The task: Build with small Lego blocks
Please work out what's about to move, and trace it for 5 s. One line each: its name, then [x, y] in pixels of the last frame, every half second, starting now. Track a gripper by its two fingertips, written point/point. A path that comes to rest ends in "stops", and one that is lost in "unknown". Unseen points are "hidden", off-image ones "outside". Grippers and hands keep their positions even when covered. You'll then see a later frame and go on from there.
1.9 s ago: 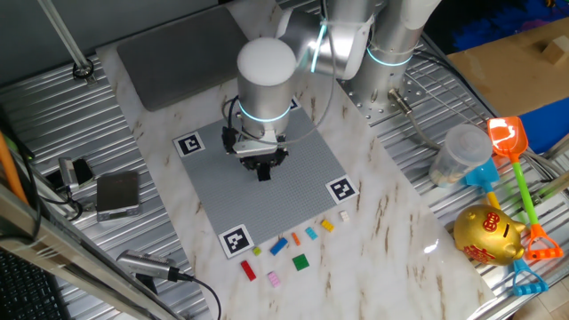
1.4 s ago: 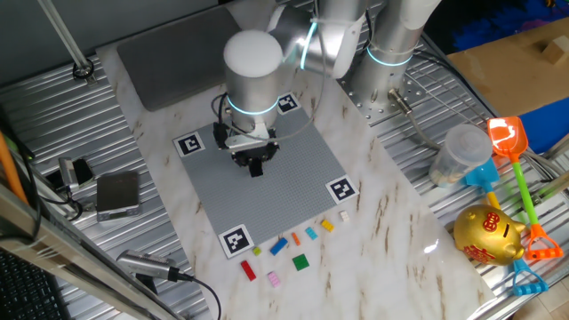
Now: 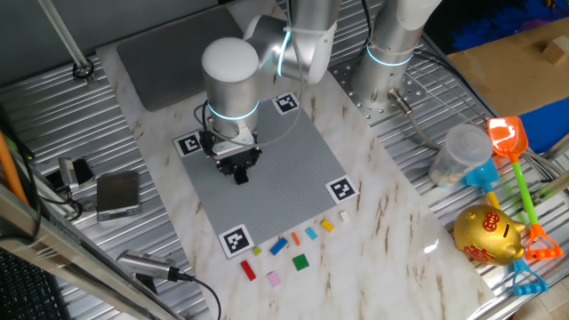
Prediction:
gripper: [244, 172]/[235, 176] [246, 174]/[236, 178] [246, 175]/[237, 179] [246, 176]/[237, 180] [246, 176]/[234, 181] [247, 176]/[234, 182] [250, 174]/[231, 183] [250, 174]/[231, 183] [249, 171]/[229, 179] [241, 174]/[230, 178] [233, 179]/[233, 179]

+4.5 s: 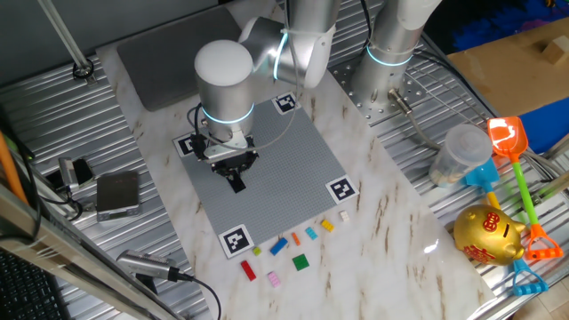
gripper: [241, 174]/[230, 178] [233, 179]/[233, 179] [229, 182]/[229, 182] [229, 183]/[229, 183] [229, 182]/[229, 182] [230, 182]/[230, 182] [230, 182]/[230, 182] [234, 185]/[234, 185] [236, 187]/[236, 187] stops

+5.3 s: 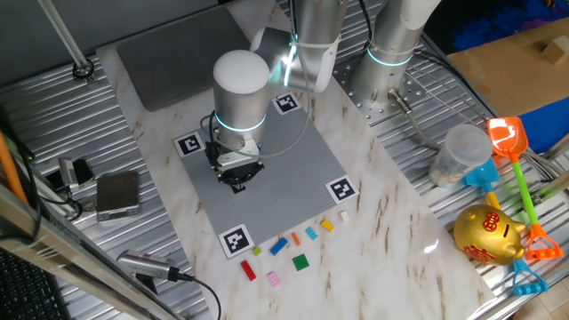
gripper: [239, 186]/[239, 186] [237, 186]/[237, 186] [235, 179]/[235, 179] [235, 176]/[235, 176] stops

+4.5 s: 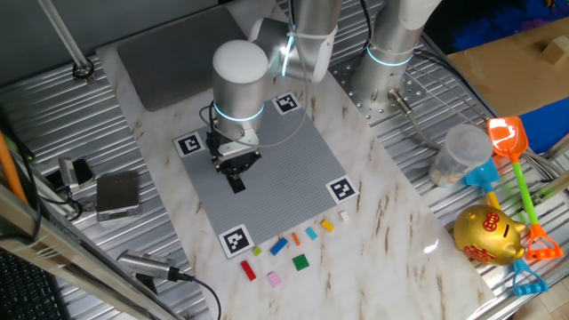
gripper: [236, 177]/[236, 177] [237, 174]/[237, 174] [237, 174]/[237, 174] [239, 173]/[239, 173] [239, 173]/[239, 173] [239, 172]/[239, 172] [243, 175]/[243, 175] [255, 196]/[255, 196] [271, 218]/[271, 218] [274, 224]/[274, 224] [274, 224]/[274, 224]

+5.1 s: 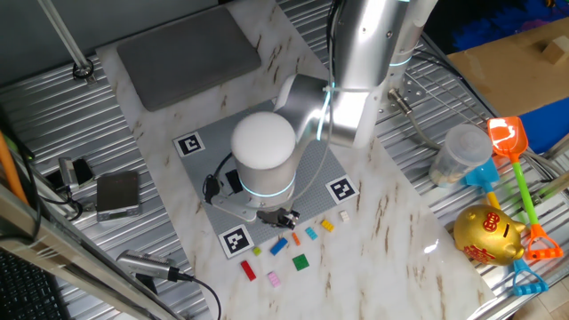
gripper: [274, 224]/[274, 224] [272, 219]/[272, 219] [272, 219]/[272, 219] [275, 225]/[275, 225] [281, 243]/[280, 242] [289, 246]/[274, 242] [294, 249]/[272, 240] [290, 248]/[277, 241] [290, 248]/[277, 240] [287, 248]/[278, 243] [287, 248]/[280, 245]

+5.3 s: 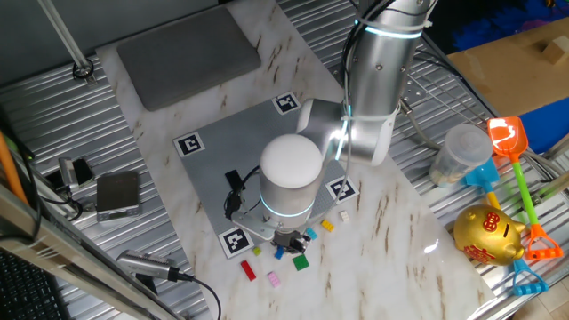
dark blue Lego brick: [280, 251] [278, 244] [270, 229] [265, 215] [263, 209] [263, 209] [260, 207] [254, 198] [239, 178] [245, 180] [246, 182]
gripper: [285, 249]/[281, 247] [284, 244]/[279, 242] [275, 228]/[270, 226] [268, 211]/[263, 210] [267, 207]/[262, 206] [267, 207]/[262, 206] [267, 207]/[262, 206] [253, 189]/[249, 186] [241, 172]/[237, 170] [250, 180]/[246, 178] [251, 181]/[247, 178]

